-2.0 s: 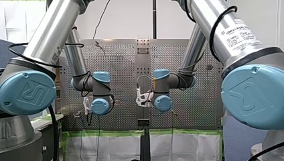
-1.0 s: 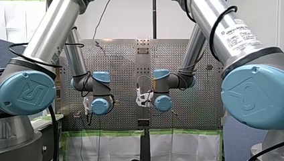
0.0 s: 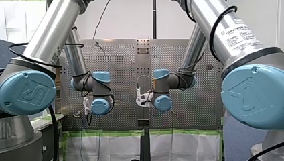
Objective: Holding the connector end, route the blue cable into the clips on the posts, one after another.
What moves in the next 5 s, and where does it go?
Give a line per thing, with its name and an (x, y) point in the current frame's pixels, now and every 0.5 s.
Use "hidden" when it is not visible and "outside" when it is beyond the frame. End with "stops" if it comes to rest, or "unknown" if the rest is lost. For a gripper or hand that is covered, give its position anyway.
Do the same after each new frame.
robot's left gripper: (112, 98) (112, 98) (112, 98) (112, 98) (112, 98) (112, 98) (112, 98) (112, 98) (112, 98) (112, 98) (110, 105)
robot's right gripper: (151, 95) (151, 95) (151, 95) (151, 95) (151, 95) (151, 95) (151, 95) (151, 95) (151, 96) (151, 96) (153, 103)

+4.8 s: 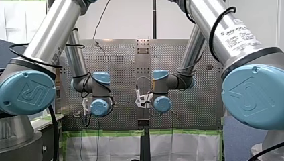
blue cable: (99, 125) (98, 130) (98, 127) (98, 120) (97, 113) (95, 106) (91, 101) (86, 99) (84, 96) stops
robot's left gripper: (111, 100) (110, 107) (111, 104) (109, 96) (107, 85) (105, 66) (97, 53) (94, 51) (92, 46) (90, 44) (90, 42)
robot's right gripper: (151, 96) (154, 110) (153, 106) (145, 87) (142, 73) (140, 70) (135, 60) (128, 56) (123, 47) (123, 43) (125, 42)

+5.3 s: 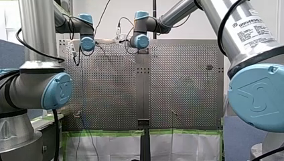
blue cable: (85, 95) (86, 95) (87, 95) (84, 95) (83, 95) (84, 95) (86, 96) (89, 96) (92, 96) (95, 96) (92, 97)
robot's left gripper: (91, 43) (91, 43) (90, 43) (90, 44) (90, 42) (90, 45) (91, 47) (92, 46) (92, 48) (92, 49) (92, 53)

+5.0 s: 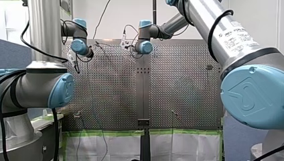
robot's left gripper: (92, 53) (92, 49) (91, 41) (91, 45) (93, 40) (96, 41) (96, 42) (97, 42) (102, 39) (106, 44) (107, 41)

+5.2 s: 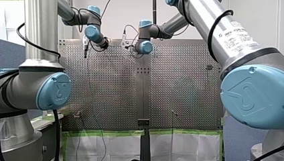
blue cable: (91, 95) (92, 95) (92, 95) (92, 95) (92, 95) (90, 94) (86, 91) (86, 88) (88, 85) (90, 81) (93, 79)
robot's left gripper: (108, 44) (107, 45) (107, 44) (106, 44) (107, 45) (112, 53) (119, 61) (123, 67) (128, 74) (137, 86) (138, 89)
robot's right gripper: (129, 46) (129, 46) (129, 46) (129, 46) (130, 48) (132, 56) (137, 63) (144, 72) (149, 79) (153, 86) (159, 95)

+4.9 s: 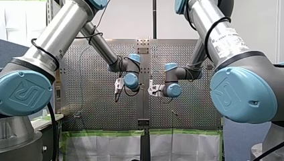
blue cable: (92, 79) (96, 80) (100, 81) (103, 81) (104, 82) (106, 83) (108, 82) (109, 81) stops
robot's left gripper: (138, 88) (140, 97) (144, 104) (149, 115) (153, 120) (157, 123) (161, 119) (166, 117) (169, 114) (173, 117) (172, 114)
robot's right gripper: (158, 92) (162, 105) (166, 108) (170, 116) (177, 120) (185, 125) (189, 124) (186, 119) (187, 119) (187, 118) (191, 117)

